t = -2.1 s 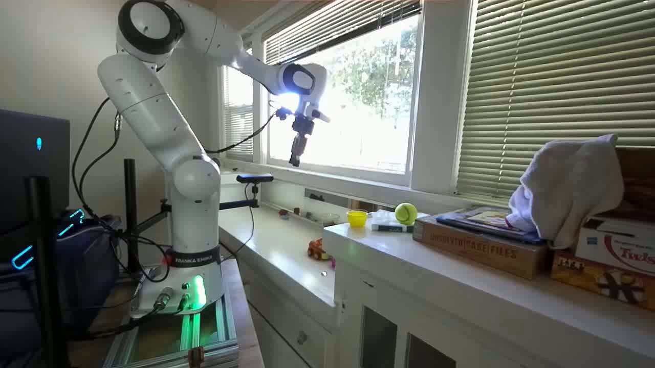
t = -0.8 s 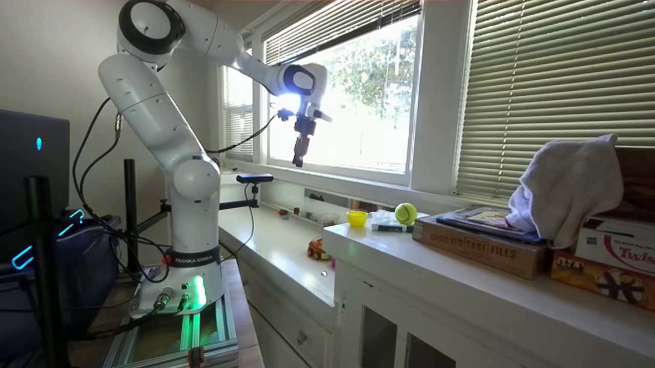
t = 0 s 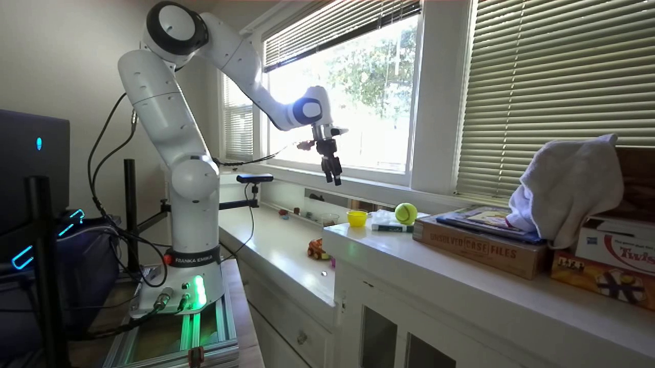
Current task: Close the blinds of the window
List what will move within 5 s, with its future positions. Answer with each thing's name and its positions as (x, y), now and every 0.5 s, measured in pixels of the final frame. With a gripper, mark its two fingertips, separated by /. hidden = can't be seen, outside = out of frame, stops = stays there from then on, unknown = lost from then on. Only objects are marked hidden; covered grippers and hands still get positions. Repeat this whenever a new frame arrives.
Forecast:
gripper: (338, 185)/(330, 182) (341, 190)/(333, 187) (353, 192)/(343, 190) (367, 194)/(354, 191) (374, 199)/(359, 196) (382, 201)/(366, 198) (379, 204)/(363, 201) (381, 205)/(366, 202) (381, 207)/(370, 205) (376, 208)/(374, 207) (374, 207)/(374, 207)

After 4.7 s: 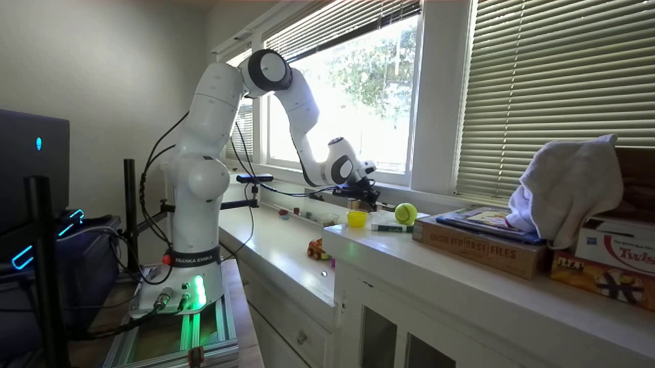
thin white pull cord: (384, 104) (383, 104) (379, 103) (372, 101) (367, 96) (362, 88) (357, 84) (353, 83) (348, 81) (344, 80) (342, 81)
gripper: (374, 207)/(374, 207) (374, 205)/(373, 205) (363, 191)/(363, 191) (352, 187)/(351, 187) (347, 163)/(347, 163) (341, 145)/(341, 145) (319, 160)/(318, 160) (314, 163)/(314, 163) (305, 158)/(305, 158) (295, 155)/(295, 155) (292, 158)/(292, 158)

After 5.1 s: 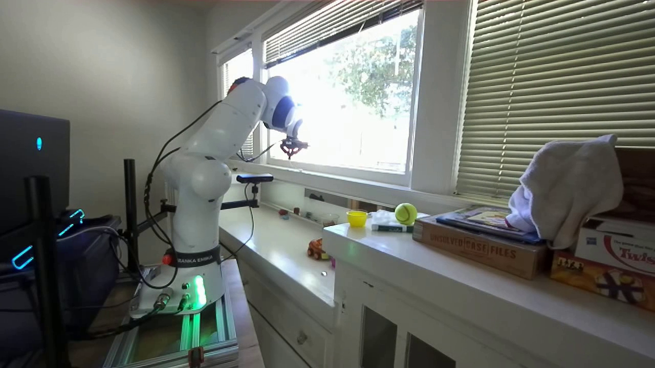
white venetian blinds: (332, 24) (329, 21) (331, 23) (336, 27) (341, 32) (344, 37) (345, 44) (346, 51) (347, 54) (347, 58) (347, 61)
thin white pull cord: (341, 82) (341, 83) (342, 81) (344, 76) (347, 72) (351, 70) (353, 67) (355, 65) (358, 63) (361, 62) (364, 60)
gripper: (289, 160)/(289, 160) (288, 164)/(287, 164) (290, 162)/(290, 162) (293, 150)/(293, 150) (299, 143)/(299, 143) (306, 138)/(306, 138) (310, 133)/(310, 133) (315, 125)/(314, 125) (321, 123)/(321, 123) (326, 121)/(325, 121) (335, 117)/(335, 117)

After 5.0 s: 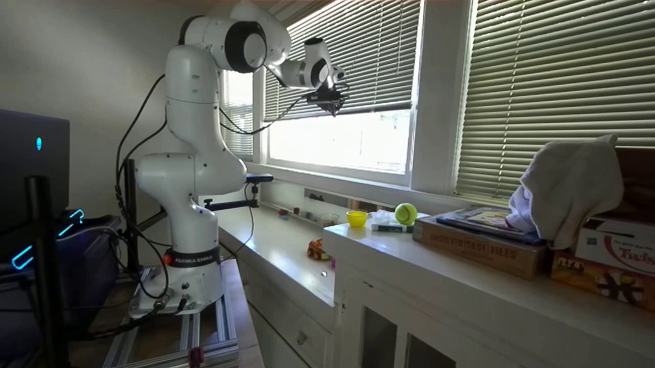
white venetian blinds: (347, 61) (347, 64) (347, 67) (347, 70) (347, 72) (347, 73) stops
thin white pull cord: (364, 60) (369, 60) (374, 59) (380, 58) (384, 57) (385, 57) (384, 56) (385, 54) (387, 52) (388, 48) (388, 46)
gripper: (335, 117)/(335, 117) (344, 111)/(343, 111) (356, 107)/(356, 107) (368, 104)/(368, 104) (377, 101)/(377, 101) (375, 100)/(375, 101) (374, 100)/(374, 100) (380, 96)/(379, 96) (380, 92)/(380, 92) (382, 84)/(382, 84) (382, 79)/(382, 79)

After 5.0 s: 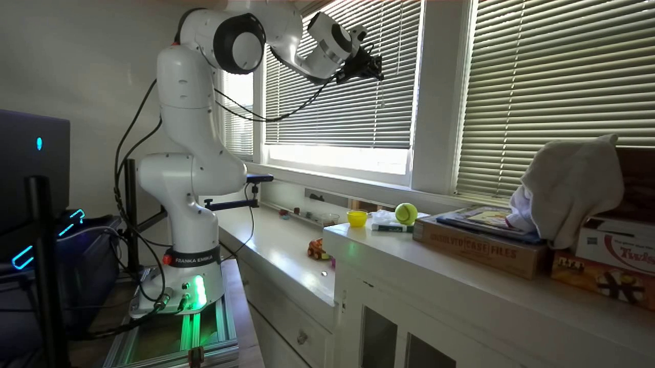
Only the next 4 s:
gripper: (382, 79)/(382, 79) (379, 86)/(379, 86) (378, 89)/(378, 89) (375, 91)/(373, 92) (375, 100)/(364, 104) (364, 102)/(349, 110) (355, 106)/(341, 114) stops

